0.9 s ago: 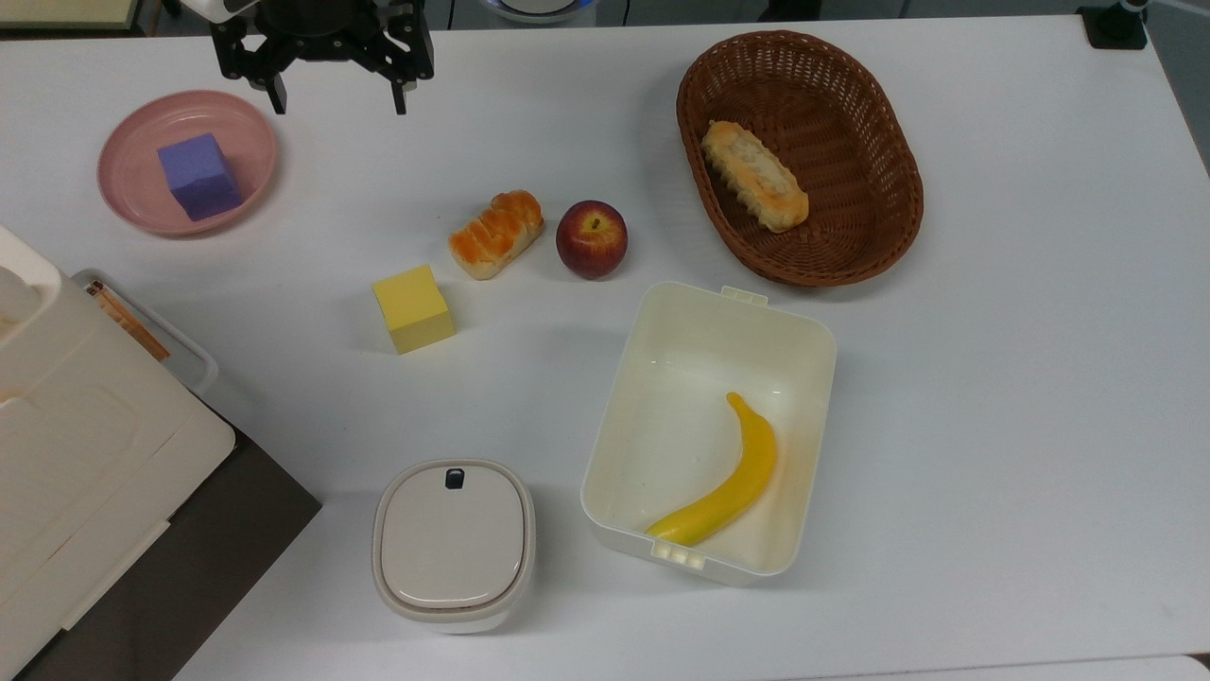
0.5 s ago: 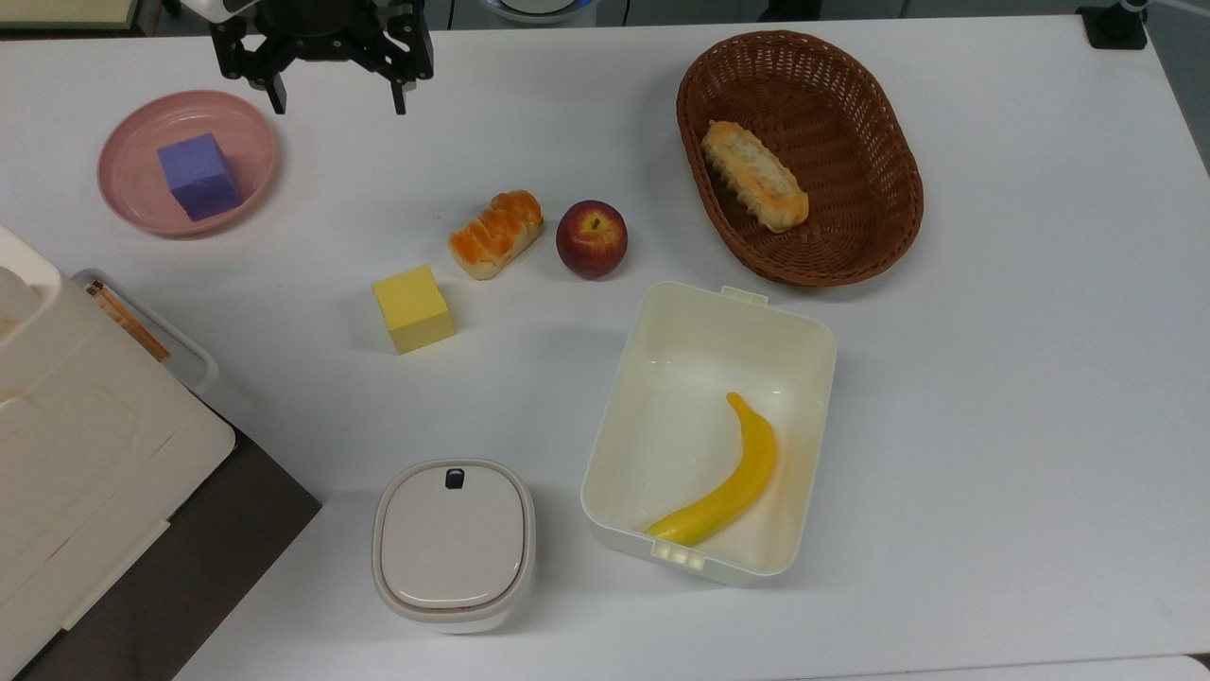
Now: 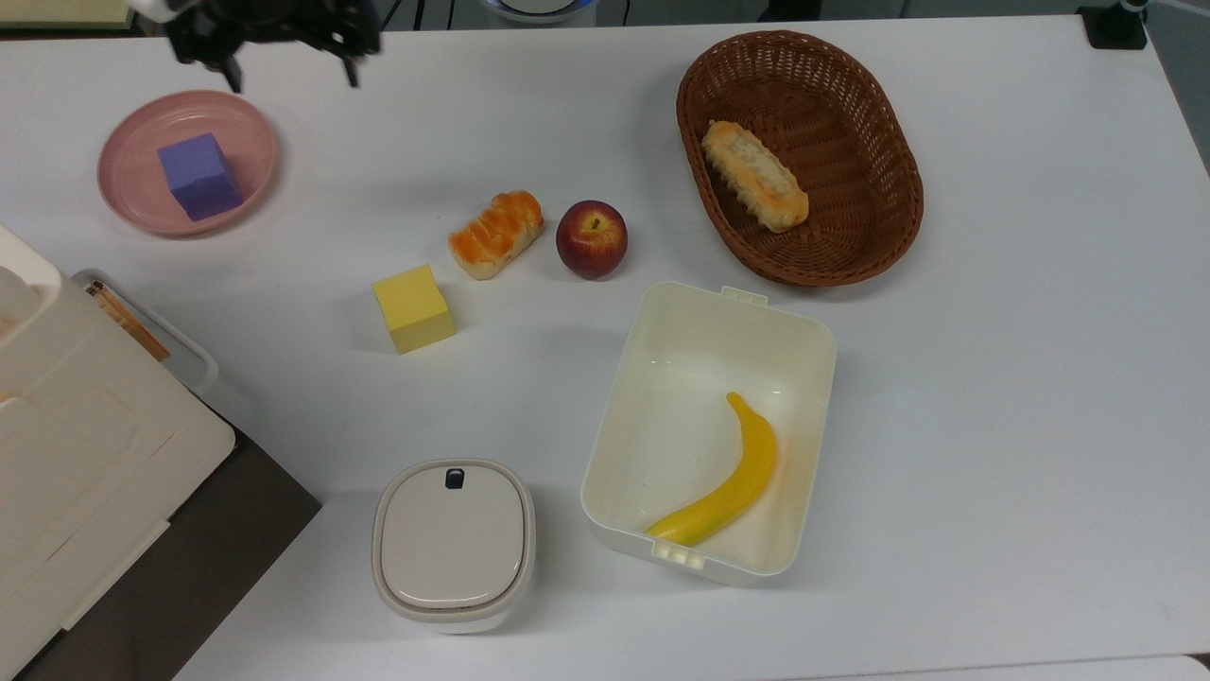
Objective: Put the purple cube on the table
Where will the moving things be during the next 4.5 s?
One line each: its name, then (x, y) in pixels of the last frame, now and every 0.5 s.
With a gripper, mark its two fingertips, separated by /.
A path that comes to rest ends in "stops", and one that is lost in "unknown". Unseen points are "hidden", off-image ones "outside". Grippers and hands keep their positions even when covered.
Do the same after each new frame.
purple cube: (199, 178) (199, 178) (199, 178) (199, 178) (199, 178) (197, 176) (184, 155) (248, 188) (267, 273) (263, 274)
gripper: (242, 84)/(349, 79) (151, 75)/(249, 64) (101, 105)/(189, 84) (127, 139)/(206, 115) (150, 175)/(225, 150) (167, 173)/(213, 158) (150, 146)/(199, 131) (222, 178)/(275, 163) (257, 195)/(347, 175) (301, 147)/(405, 137)

